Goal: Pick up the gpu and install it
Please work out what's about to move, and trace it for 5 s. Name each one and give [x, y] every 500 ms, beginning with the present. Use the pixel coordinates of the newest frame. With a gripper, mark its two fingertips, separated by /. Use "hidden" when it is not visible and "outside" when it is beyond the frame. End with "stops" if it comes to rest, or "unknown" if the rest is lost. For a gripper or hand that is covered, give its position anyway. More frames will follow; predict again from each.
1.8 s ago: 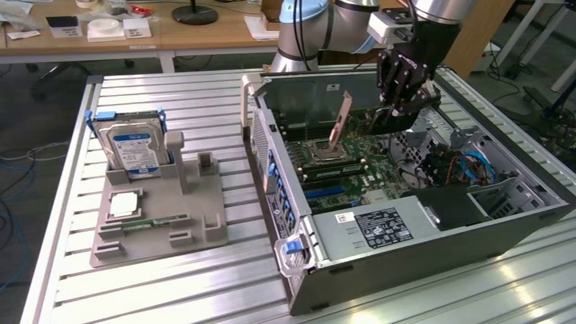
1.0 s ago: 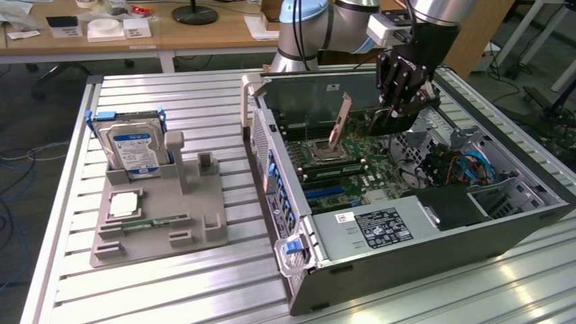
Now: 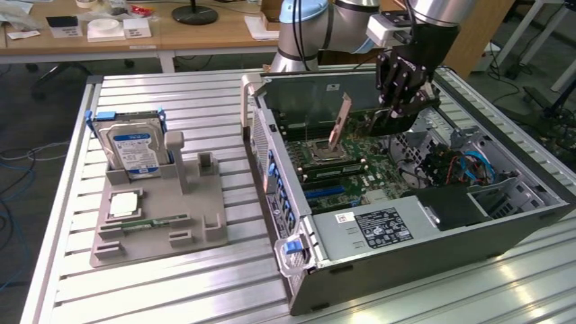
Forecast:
graphics card with metal bracket: [372, 123] [371, 124] [371, 124] [371, 124] [370, 125] [369, 127] [367, 128] [363, 130] stops
gripper: [381, 118]/[386, 124] [381, 118]/[386, 125] [381, 119]/[386, 125] [380, 119]/[385, 125] [380, 120]/[385, 126] [379, 121]/[384, 127] [377, 123]/[382, 129] [375, 124]/[380, 130] stops

